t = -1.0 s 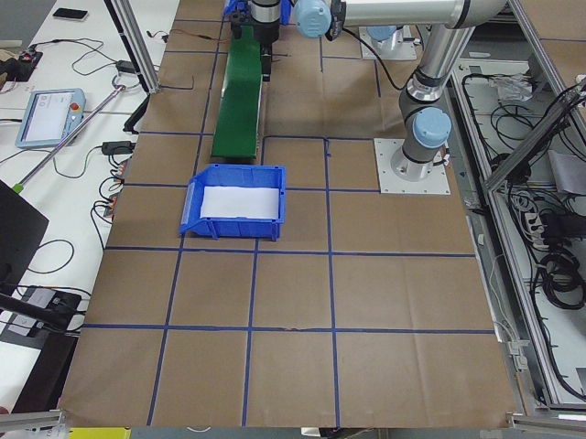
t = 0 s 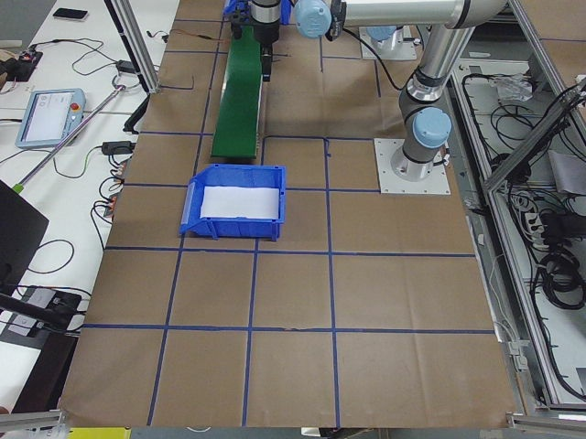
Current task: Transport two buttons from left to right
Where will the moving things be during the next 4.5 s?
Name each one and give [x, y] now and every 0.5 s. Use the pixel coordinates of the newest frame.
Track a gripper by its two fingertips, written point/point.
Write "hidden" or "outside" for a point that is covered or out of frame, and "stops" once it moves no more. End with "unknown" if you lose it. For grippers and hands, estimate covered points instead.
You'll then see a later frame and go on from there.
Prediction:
robot's right gripper: [255, 5]/[255, 1] [254, 3]/outside outside outside outside outside stops

